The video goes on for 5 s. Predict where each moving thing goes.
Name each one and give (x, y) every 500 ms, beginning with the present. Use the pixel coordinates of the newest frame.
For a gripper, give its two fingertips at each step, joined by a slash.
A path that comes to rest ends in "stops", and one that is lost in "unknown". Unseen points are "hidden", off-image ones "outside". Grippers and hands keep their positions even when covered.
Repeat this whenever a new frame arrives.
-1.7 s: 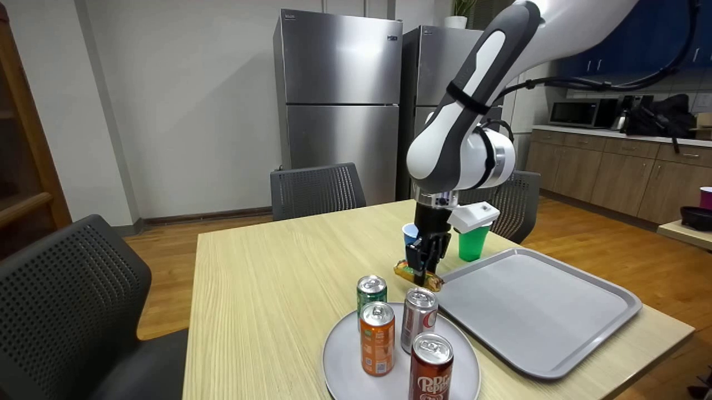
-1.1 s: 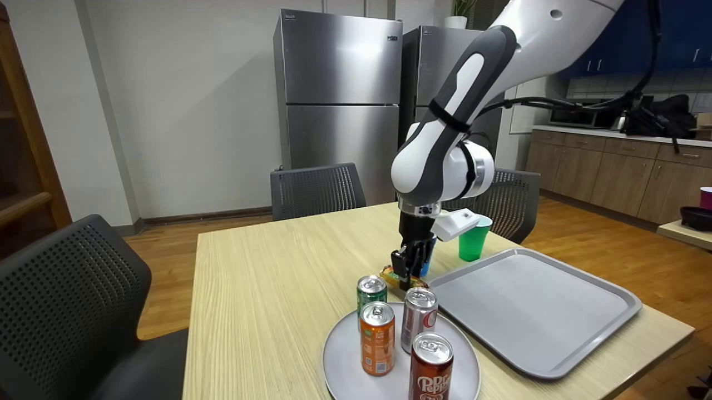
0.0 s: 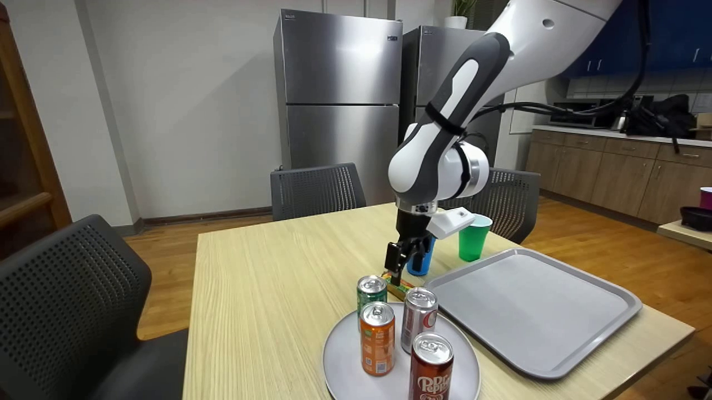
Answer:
gripper: (414, 271)/(397, 285) (416, 264)/(397, 278) (415, 270)/(395, 284) (418, 264)/(397, 277) (425, 250)/(403, 262) (436, 251)/(413, 264) (438, 257)/(415, 271) (438, 258)/(415, 272) (434, 260)/(411, 275) (425, 266)/(403, 282) (427, 275)/(406, 293)

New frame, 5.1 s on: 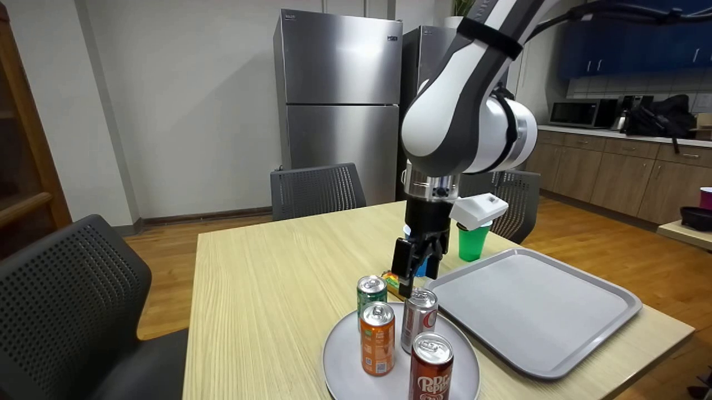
silver Diet Coke can: (418, 321) (418, 321) (418, 321) (418, 321) (418, 321) (421, 320) (421, 320) (428, 302) (435, 285) (454, 271) (479, 259)
gripper: (429, 278)/(407, 296) (435, 288)/(414, 308) (437, 295)/(416, 317) (435, 301)/(413, 323) (432, 299)/(410, 320) (425, 303)/(408, 319) (424, 304)/(408, 318) (421, 295)/(405, 308) (434, 271)/(417, 282) (459, 257)/(441, 266) (486, 249)/(467, 255)

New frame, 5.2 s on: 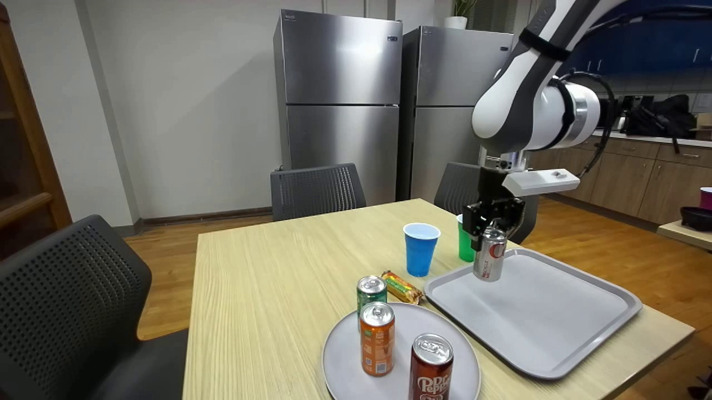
silver Diet Coke can: (489, 254) (504, 251) (517, 252) (523, 256) stops
gripper: (496, 245)/(477, 250) (513, 242)/(492, 245) (527, 245)/(506, 247) (533, 249)/(512, 251) (534, 253)/(513, 255) (536, 251)/(510, 253) (534, 237)/(503, 240) (526, 218)/(496, 222) (516, 209)/(487, 215) (500, 212)/(471, 219) (480, 217)/(452, 225)

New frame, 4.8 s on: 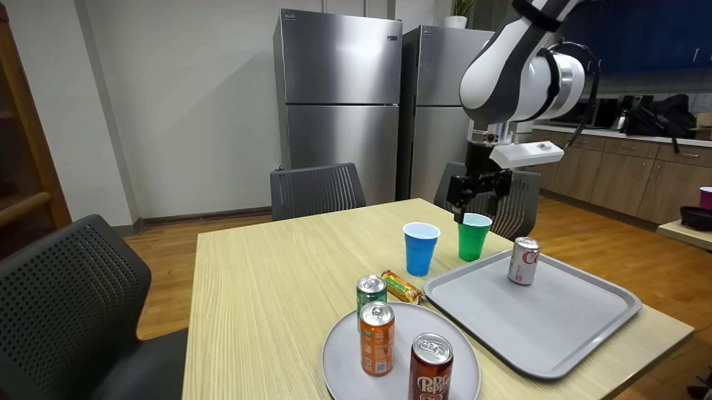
gripper: (489, 215)/(461, 223) (463, 221)/(435, 230) (434, 228)/(406, 239) (422, 231)/(393, 243) (421, 234)/(392, 245) (409, 238)/(373, 250) (396, 244)/(357, 258) (390, 260)/(350, 273) (386, 270)/(346, 282) (388, 278)/(348, 289) (390, 285)/(349, 297)

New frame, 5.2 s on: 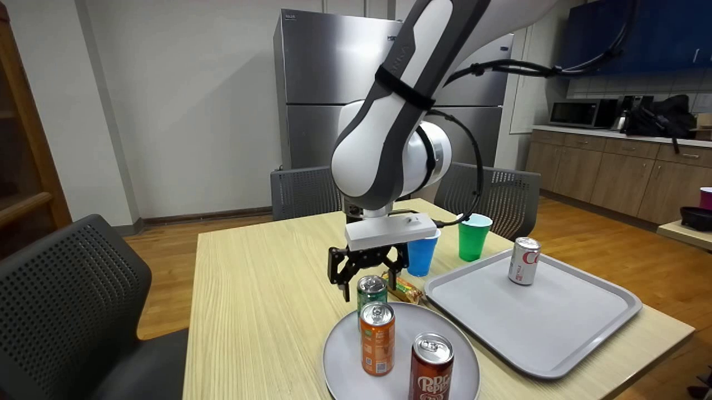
green soda can: (372, 307) (372, 307) (371, 306) (374, 299) (389, 263) (424, 250) (461, 252) (500, 259) (533, 265) (557, 275) (560, 282)
gripper: (390, 288)/(349, 300) (390, 289)/(349, 302) (384, 295)/(356, 303) (386, 287)/(359, 295) (402, 253)/(375, 258) (436, 241)/(409, 244) (475, 244)/(446, 246) (516, 251)/(485, 252) (552, 259)/(519, 258) (577, 270)/(543, 265) (581, 279)/(547, 271)

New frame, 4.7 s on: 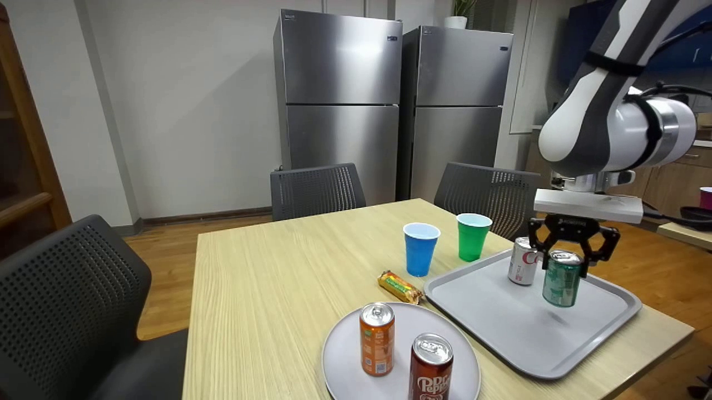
green soda can: (562, 279) (558, 285) (552, 292) stops
gripper: (582, 275)/(547, 269) (579, 282)/(545, 273) (579, 281)/(536, 270) (580, 265)/(532, 254) (562, 240)/(516, 234) (514, 225)/(471, 225) (462, 223)/(420, 227) (422, 234)/(379, 241) (393, 250)/(350, 257) (378, 270)/(334, 279) (385, 291)/(340, 305)

